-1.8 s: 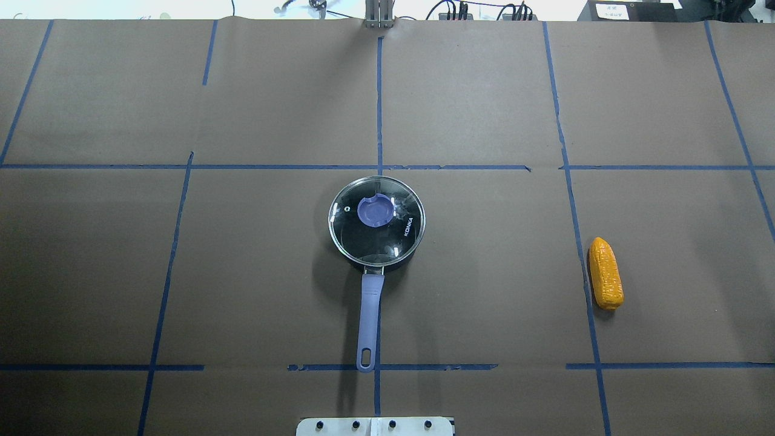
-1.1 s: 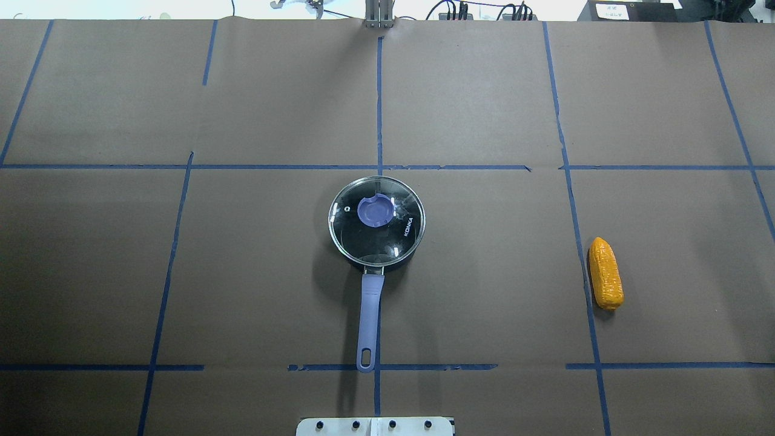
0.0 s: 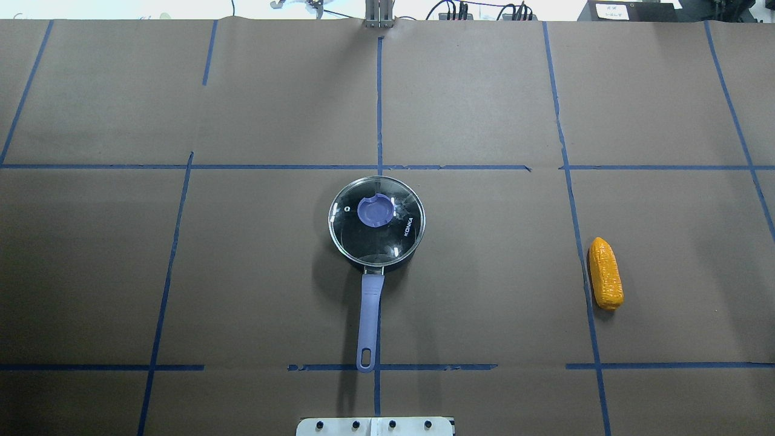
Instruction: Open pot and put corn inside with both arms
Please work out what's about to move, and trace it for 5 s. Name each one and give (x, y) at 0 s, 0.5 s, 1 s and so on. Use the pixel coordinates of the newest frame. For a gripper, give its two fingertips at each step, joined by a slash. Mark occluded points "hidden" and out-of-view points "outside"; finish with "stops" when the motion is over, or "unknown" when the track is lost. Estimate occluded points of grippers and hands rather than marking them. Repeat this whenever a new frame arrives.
glass lid with blue knob: (377, 220) (377, 220) (377, 220) (377, 220) (377, 220) (377, 220) (377, 220) (378, 220) (358, 211) (292, 217) (236, 237)
robot's left gripper: outside outside outside (49, 181)/(96, 183) (259, 234)/(311, 238) (333, 226)/(386, 228) (350, 217)/(400, 219) (358, 216)/(397, 218) (359, 205)/(395, 206) (261, 209)/(297, 214) (211, 232)/(245, 239)

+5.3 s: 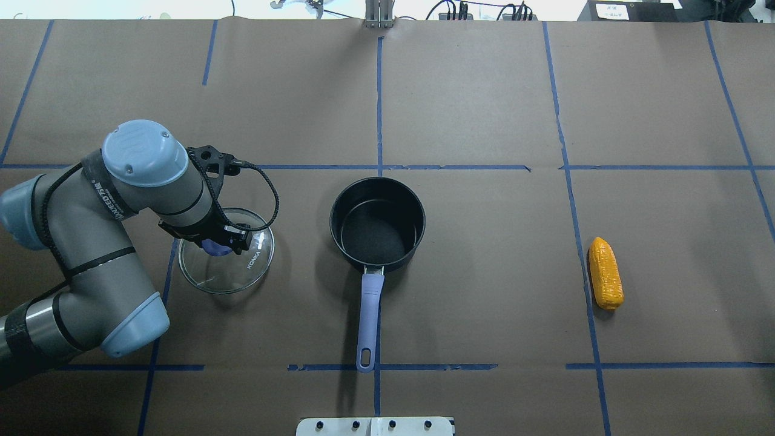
yellow corn cob: (605, 272) (605, 272) (605, 272) (605, 272) (605, 272) (605, 272) (603, 272) (545, 254) (439, 238) (393, 236) (384, 233)
robot's left gripper: (207, 243)/(239, 249) (205, 250)/(238, 256) (195, 237)/(241, 244) (112, 208)/(164, 214) (56, 199)/(108, 209) (54, 198)/(107, 207) (54, 197)/(107, 207) (34, 192)/(89, 200) (27, 192)/(82, 200) stops
robot's right gripper: outside outside outside (679, 237)/(721, 238) (588, 254)/(630, 259) (584, 268)/(624, 273) (593, 272)/(614, 274) (547, 257)/(565, 261) (406, 224)/(425, 233) (383, 227)/(401, 236) (377, 221)/(409, 237)

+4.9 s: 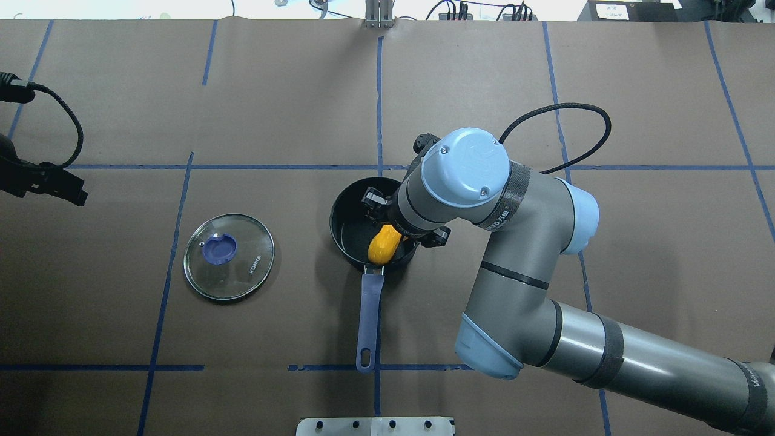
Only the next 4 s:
yellow corn cob: (389, 237) (370, 223) (381, 241) stops
robot's left gripper: (26, 191)/(82, 199) (1, 194)/(55, 207) outside outside outside outside outside outside outside
robot's right gripper: (378, 223)/(405, 237) (436, 210)/(483, 231) (630, 191)/(679, 201) outside outside outside outside outside outside

